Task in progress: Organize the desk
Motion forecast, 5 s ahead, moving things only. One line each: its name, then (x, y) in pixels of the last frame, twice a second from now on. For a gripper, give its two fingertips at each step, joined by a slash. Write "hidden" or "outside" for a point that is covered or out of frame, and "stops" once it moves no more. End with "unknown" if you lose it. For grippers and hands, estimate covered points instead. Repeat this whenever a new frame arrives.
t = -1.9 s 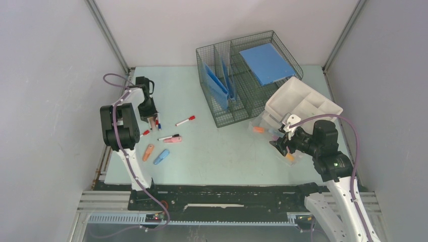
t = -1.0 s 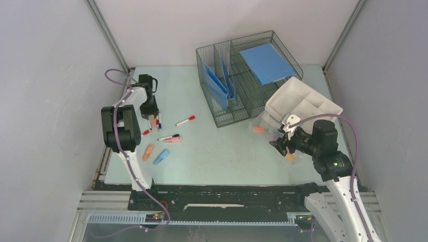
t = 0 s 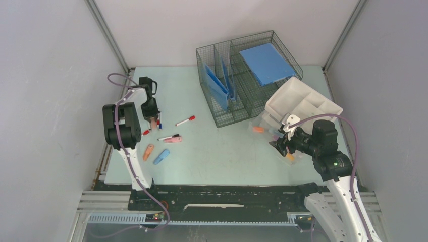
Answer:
orange highlighter with yellow cap: (153, 120) (157, 115) (175, 119) (211, 135) (238, 144) (255, 140) (263, 142) (268, 140) (274, 135) (269, 137) (268, 137)
robot's left gripper: (153, 122)/(155, 121) (151, 114)/(151, 114) (176, 114)/(176, 114) (213, 140)/(213, 140) (243, 142)/(243, 142) (258, 140)/(258, 140) (266, 143)/(266, 143) (250, 141)/(266, 149) (221, 144)/(237, 153) (212, 145)/(227, 153) (209, 146)/(225, 153)
robot's right gripper: (270, 142)/(277, 130) (269, 142)/(277, 131) (265, 148)/(271, 135) (263, 155)/(267, 141) (262, 161)/(264, 146) (261, 159)/(264, 144) (261, 151)/(262, 146) (264, 146)/(264, 146) (274, 138)/(274, 138) (274, 140)/(279, 133) (274, 141)/(279, 133)

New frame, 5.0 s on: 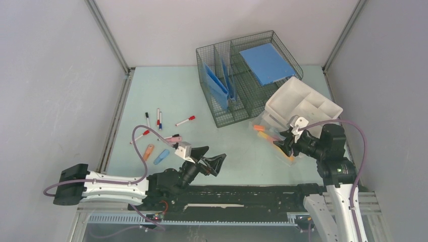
orange highlighter with yellow cap: (268, 137) (268, 137) (268, 137) (268, 137) (268, 137) (268, 137) (268, 137) (268, 137) (271, 135) (275, 134) (277, 132)
clear plastic drawer: (277, 139) (277, 139) (277, 139) (277, 139) (277, 139) (277, 139) (277, 139) (277, 139) (280, 136) (283, 134) (287, 131)
robot's left gripper: (209, 146)/(224, 153) (198, 141)/(213, 144) (185, 139)/(201, 139) (179, 142)/(195, 138) (179, 142)/(194, 137) (196, 136)/(208, 134) (205, 143)/(217, 144) (208, 144)/(219, 145) (210, 144)/(222, 146) (216, 148)/(228, 150) (226, 146)/(238, 148)
robot's right gripper: (274, 141)/(279, 133) (272, 143)/(278, 134) (265, 155)/(268, 143) (263, 161)/(264, 148) (260, 164)/(261, 150) (261, 165)/(261, 152) (260, 161)/(261, 155) (262, 154)/(263, 152) (266, 142)/(267, 140) (266, 148)/(268, 143) (280, 134)/(284, 131)

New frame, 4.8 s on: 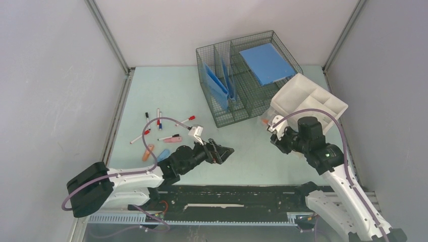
orange highlighter with yellow cap: (277, 132) hidden hidden (288, 122) (288, 122) (288, 122) (288, 122) (287, 122) (285, 122) stops
clear plastic drawer: (285, 133) (292, 129) (292, 129) (293, 128) (293, 128) (293, 128) (293, 128) (292, 129) stops
robot's left gripper: (221, 146)/(233, 149) (237, 143)/(248, 146) (258, 140)/(268, 140) (277, 137)/(282, 134) (286, 135)/(291, 131) (288, 133)/(291, 129) (287, 130)/(290, 127) (283, 131)/(286, 130) (277, 134)/(280, 133) (271, 136)/(273, 134) (254, 141)/(258, 140)
robot's right gripper: (272, 141)/(274, 137) (287, 129)/(293, 125) (278, 135)/(285, 127) stops

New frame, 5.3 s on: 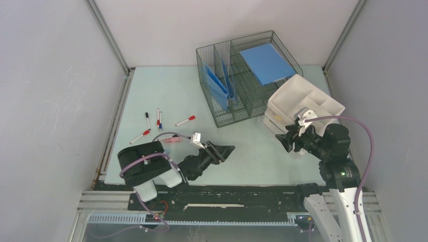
pink correction tape: (173, 140) (173, 140) (173, 140) hidden hidden (173, 141) (172, 143) (171, 147) (171, 148) (171, 149) (174, 150)
robot's left gripper: (228, 147)/(234, 145) (207, 142)/(216, 139) (174, 144)/(187, 136) (166, 147)/(182, 138) (165, 146)/(175, 138) (168, 142)/(177, 134) (168, 143)/(177, 137) (169, 146)/(175, 141) (169, 149)/(176, 143) (171, 146)/(174, 144) (173, 150)/(176, 148)

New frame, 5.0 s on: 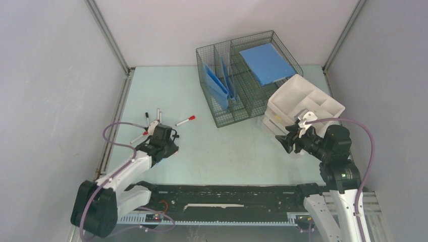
pink correction tape: (173, 150) (202, 143) (238, 141) (260, 141) (265, 140) (271, 139) (282, 135) hidden hidden hidden hidden
robot's left gripper: (173, 150)/(176, 148) (200, 144)/(202, 144) (238, 147)/(240, 148) (260, 147)/(263, 149) (264, 147)/(267, 149) (243, 141)/(258, 153) (194, 141)/(211, 145) (176, 152)/(192, 150) (168, 156)/(184, 149) (154, 156)/(168, 145) (155, 158)/(168, 146)
robot's right gripper: (276, 135)/(285, 127) (272, 139)/(280, 130) (265, 148)/(270, 137) (262, 144)/(268, 135) (262, 140)/(262, 140) (266, 137)/(266, 137) (284, 130)/(284, 130) (281, 135)/(292, 126) (279, 136)/(290, 127) stops

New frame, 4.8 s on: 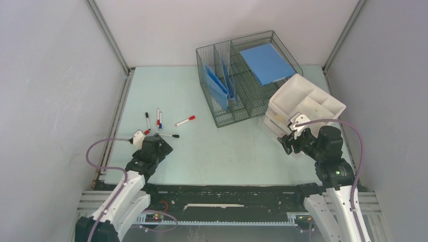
blue correction tape: hidden hidden (171, 157) (177, 155) (184, 155) (192, 154) (192, 154) (193, 154) hidden (225, 145) (248, 145)
robot's left gripper: (154, 159)/(167, 147) (162, 158)/(173, 147) (170, 156)/(179, 150) (176, 153)/(178, 152) (180, 155)/(182, 155) (192, 151)/(193, 151) (187, 153)/(196, 151) (191, 156)/(196, 156) (193, 156)/(196, 156) (217, 149)/(220, 149) (249, 148)/(251, 150)
robot's right gripper: (278, 138)/(289, 128) (278, 138)/(288, 128) (277, 138)/(288, 129) (277, 139)/(288, 129) (274, 141)/(284, 130) (265, 151)/(272, 138) (264, 152)/(270, 139) (264, 152)/(270, 139) (264, 153)/(270, 140) (262, 157)/(267, 142) (260, 151)/(267, 139)

